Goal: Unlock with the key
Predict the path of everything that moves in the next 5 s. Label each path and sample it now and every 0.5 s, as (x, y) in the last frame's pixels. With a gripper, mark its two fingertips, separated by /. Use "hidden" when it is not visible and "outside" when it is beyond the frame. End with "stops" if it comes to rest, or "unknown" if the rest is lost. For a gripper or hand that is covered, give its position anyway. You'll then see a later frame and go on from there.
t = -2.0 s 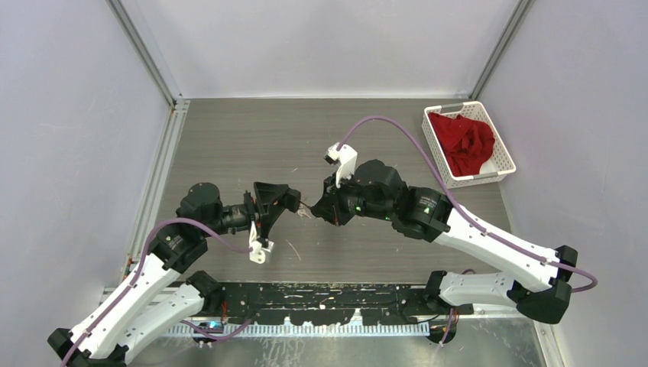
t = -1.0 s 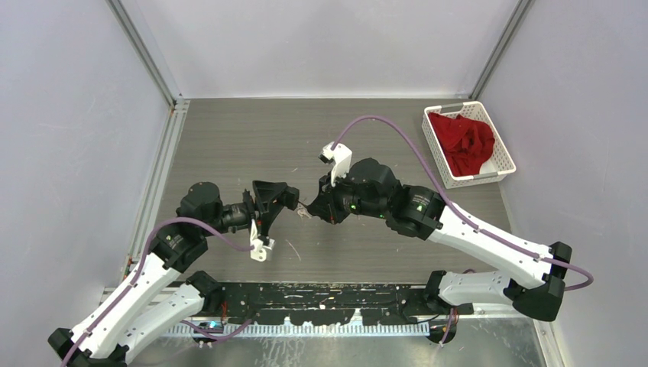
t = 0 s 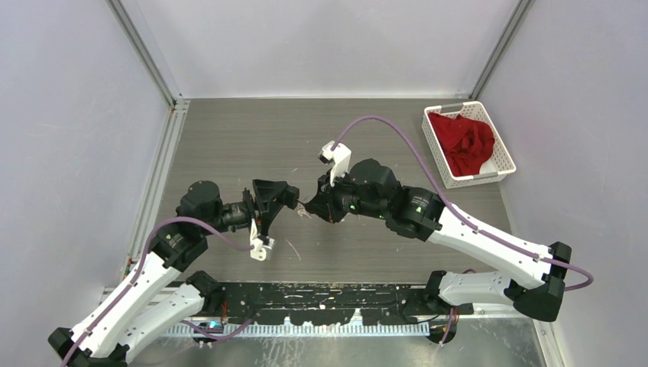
black padlock: (286, 195) (286, 196) (285, 196) (287, 197) (289, 198) (292, 201) (290, 211) (289, 217) (286, 221) (282, 215) (283, 212)
black-headed keys: (305, 206) hidden hidden hidden hidden (312, 209) hidden hidden (305, 219) (302, 215) (304, 213)
robot's left gripper: (288, 186)/(287, 201) (288, 190)/(285, 203) (287, 187)/(285, 201) (289, 191)/(286, 205) (288, 189)/(286, 204) (284, 180)/(286, 218) (286, 204)/(287, 226) (288, 221)/(288, 229) (284, 227)/(285, 234) (280, 220)/(281, 226) (283, 215)/(284, 221)
robot's right gripper: (307, 205)/(308, 204) (298, 204)/(299, 202) (290, 198)/(309, 184) (287, 196)/(298, 185) (288, 197)/(293, 192) (299, 199)/(302, 193) (295, 208)/(297, 202) (286, 211)/(288, 205) (289, 203)/(294, 190) (303, 216)/(307, 203) (302, 211)/(305, 199)

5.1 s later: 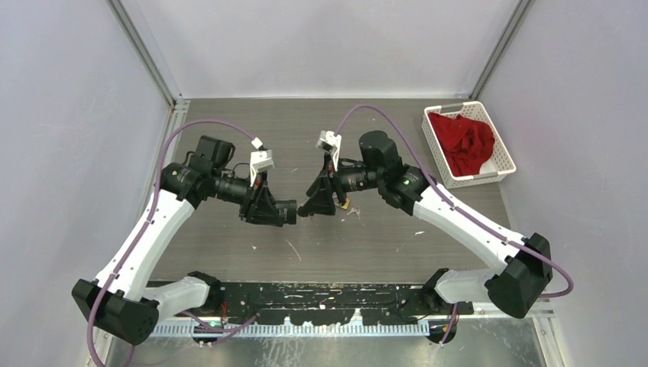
robot's left gripper: (283, 215)/(284, 221) (283, 214)/(283, 220) (283, 213)/(283, 219) (283, 209)/(283, 215) (282, 207)/(282, 214) (276, 200)/(276, 210) (275, 201)/(275, 211) (283, 203)/(284, 210) (284, 206)/(284, 212) (274, 203)/(274, 212) (268, 203)/(268, 206)
robot's right gripper: (302, 209)/(306, 193) (302, 209)/(303, 203) (302, 210)/(302, 204) (301, 210)/(301, 203) (300, 207)/(300, 205) (295, 205)/(295, 204) (294, 206)/(294, 198) (295, 212)/(297, 192) (286, 202)/(287, 197) (293, 201)/(294, 196) (288, 204)/(290, 201)

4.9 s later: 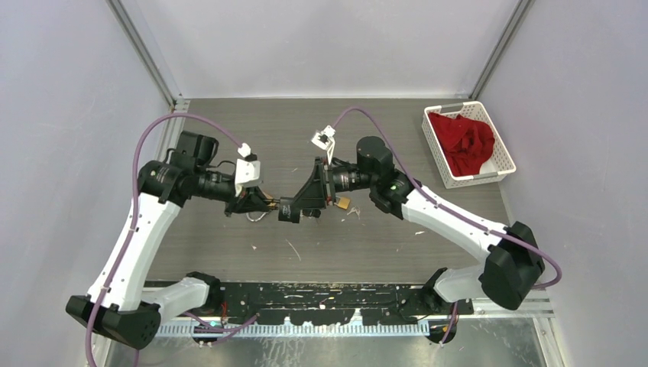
black padlock: (286, 209) (292, 196) (302, 184) (367, 173) (372, 182) (373, 183) (373, 183) (373, 183) hidden hidden hidden
black-headed keys: (311, 212) (316, 202) (324, 192) (380, 182) (382, 190) (384, 191) (385, 190) (382, 198) (382, 198) (382, 198) hidden
robot's left gripper: (270, 205)/(270, 208) (267, 190)/(267, 193) (271, 171)/(265, 200) (259, 176)/(258, 210) (258, 177)/(259, 211) stops
robot's right gripper: (291, 205)/(292, 201) (285, 200)/(287, 201) (308, 177)/(311, 180) (369, 170)/(374, 174) (371, 180)/(378, 183) (371, 176)/(389, 184) (375, 162)/(394, 167) (375, 179)/(383, 181) (364, 174)/(383, 176) (340, 201)/(357, 197) (350, 211)/(363, 210)

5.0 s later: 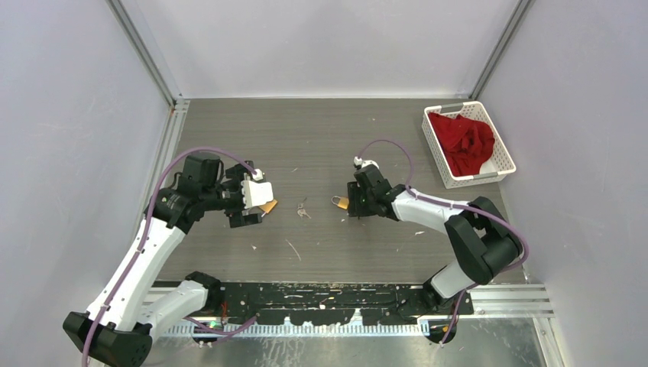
small silver keys on a ring: hidden (357, 216) (339, 219) (320, 222) (290, 216) (282, 212) (282, 211) (285, 215) hidden (277, 228) (277, 228)
robot's left gripper: (254, 179)/(259, 214) (253, 179)/(259, 214) (255, 185)/(263, 219) (269, 209)/(273, 241) (284, 210)/(287, 232) (286, 212)/(287, 216) (285, 212)/(285, 213) (280, 211)/(281, 212) (273, 205)/(273, 206) (278, 207)/(278, 207) (279, 211)/(279, 211)
robot's right gripper: (350, 211)/(363, 210) (354, 210)/(357, 209) (352, 215)/(352, 215) (322, 218)/(323, 218) (289, 209)/(289, 209) (283, 207)/(283, 206) (284, 205)/(284, 205) (288, 211)/(288, 211) (283, 216)/(294, 211) (285, 211)/(295, 205) (295, 217)/(303, 205)

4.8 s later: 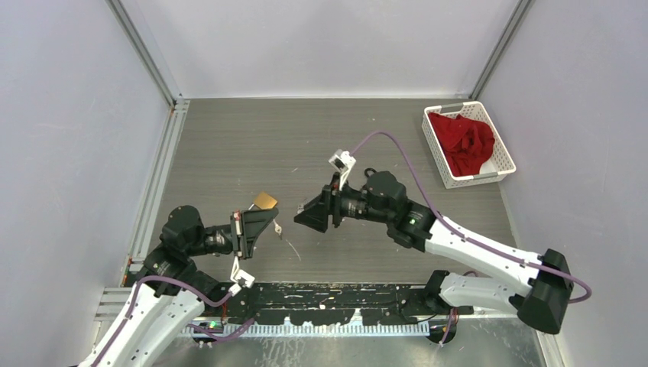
small silver keys on a ring: (277, 228) hidden (268, 268) hidden hidden hidden hidden hidden hidden hidden hidden
robot's left gripper: (279, 210)/(279, 211) (275, 207)/(275, 208) (264, 222)/(264, 223) (260, 236)/(260, 239) (246, 220)/(247, 227) (244, 212)/(247, 221) (245, 203)/(251, 213) (244, 201)/(251, 210) (243, 200)/(251, 208) stops
robot's right gripper: (295, 217)/(304, 207) (293, 216)/(300, 202) (291, 215)/(297, 199) (286, 222)/(290, 209) (292, 255)/(298, 234) (287, 241)/(294, 222) (293, 209)/(304, 196) (291, 212)/(302, 201) (294, 209)/(305, 201) (297, 202)/(299, 201) (305, 206)/(306, 206)

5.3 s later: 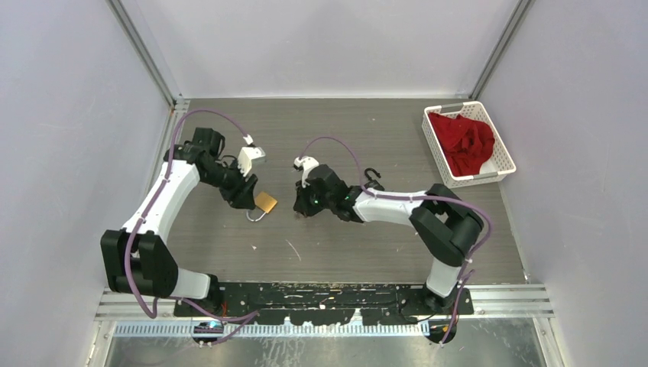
silver keys on a ring: (300, 215) (292, 206) (284, 197) (276, 189) (275, 179) (274, 176) (271, 176) stops
robot's left gripper: (249, 197)/(255, 206) (262, 198)/(264, 211) (273, 201)/(277, 213) (270, 193)/(275, 205) (268, 190)/(272, 204) (275, 181)/(277, 194) (278, 185)/(278, 192) (275, 184)/(275, 190) (274, 190)/(274, 199) (276, 187)/(276, 195) (274, 185)/(274, 188)
robot's right gripper: (296, 207)/(297, 207) (283, 198)/(283, 198) (275, 189)/(275, 189) (278, 179)/(278, 179) (283, 170)/(283, 170) (276, 169)/(276, 169) (274, 170)/(274, 171) stops

